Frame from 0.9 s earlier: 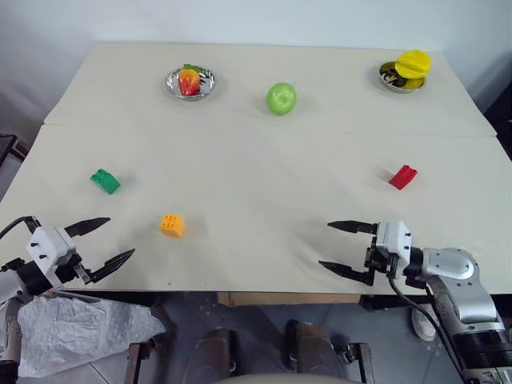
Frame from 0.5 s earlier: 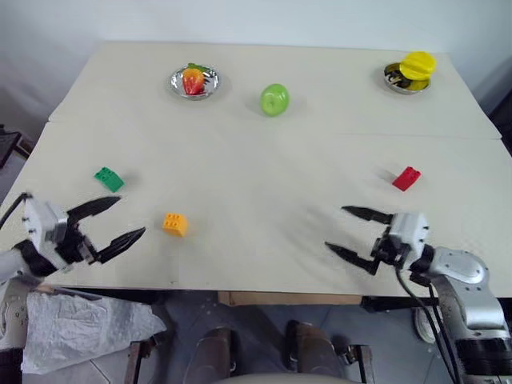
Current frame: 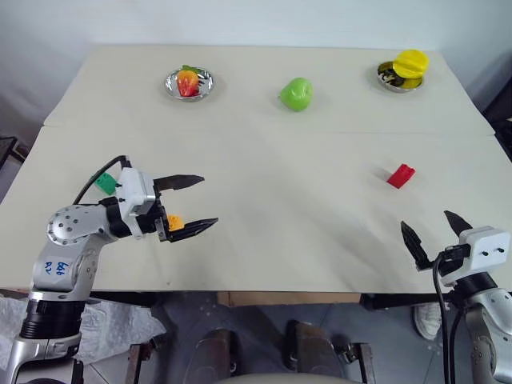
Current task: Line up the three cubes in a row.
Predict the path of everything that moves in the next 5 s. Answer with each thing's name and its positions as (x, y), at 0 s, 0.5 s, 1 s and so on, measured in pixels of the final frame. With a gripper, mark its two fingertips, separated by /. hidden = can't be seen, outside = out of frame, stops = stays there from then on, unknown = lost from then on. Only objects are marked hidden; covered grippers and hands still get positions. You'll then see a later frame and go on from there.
red toy block: (401, 176) (397, 174) (359, 184) (320, 194) (290, 204) (297, 209) (297, 209) (299, 210) (299, 210) stops
green toy block: (106, 183) (100, 183) (98, 184) (96, 184) (93, 186) (93, 186) (96, 186) (97, 186) (96, 186) (101, 186) (168, 177)
left gripper: (205, 178)/(218, 218) (217, 189)/(227, 227) (212, 193)/(223, 231) (207, 197)/(219, 235) (199, 201)/(212, 238) (167, 205)/(185, 238) (100, 248)/(128, 267) (58, 225)/(95, 229) (69, 186)/(103, 192) (90, 181)/(109, 187) (162, 169)/(174, 183)
right gripper: (445, 210)/(402, 222) (424, 162)/(390, 160) (377, 173)/(355, 177) (331, 184)/(319, 195) (293, 194)/(292, 211) (297, 194)/(300, 217) (310, 191)/(314, 229) (322, 193)/(324, 236) (321, 194)/(320, 237) (318, 192)/(314, 237) (330, 196)/(326, 239)

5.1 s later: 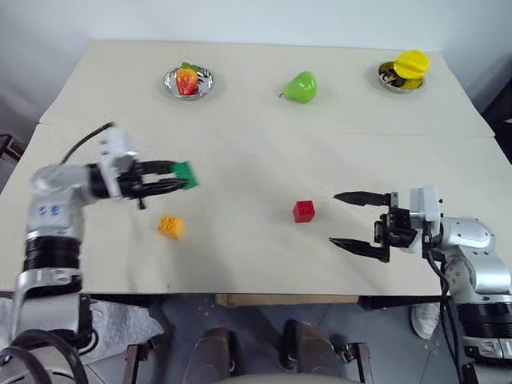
green toy block: (184, 175) (254, 209) (258, 209) (252, 210) (250, 211) (253, 211) (253, 211) (253, 211) (250, 212) stops
orange toy block: (170, 227) (171, 226) (175, 225) (169, 226) (166, 229) (170, 228) (170, 228) (186, 217) (200, 206) (199, 208) (194, 210)
green pear: (301, 88) (301, 88) (306, 89) (297, 88) (294, 88) (298, 89) (298, 89) (298, 89) (294, 88) stops
left gripper: (179, 166)/(190, 182) (254, 197)/(258, 214) (258, 198)/(262, 215) (246, 171)/(245, 208) (135, 200)/(156, 229) (92, 259)/(126, 274) (154, 225)/(190, 233) (178, 214)/(197, 222) (197, 196)/(204, 214) (191, 194)/(196, 218) (178, 188)/(183, 220)
right gripper: (333, 197)/(329, 239) (355, 206)/(349, 248) (363, 215)/(358, 256) (350, 214)/(345, 254) (318, 207)/(318, 250) (298, 209)/(304, 259) (310, 215)/(314, 262) (310, 216)/(312, 262) (327, 212)/(324, 256) (333, 209)/(329, 253) (343, 201)/(337, 243)

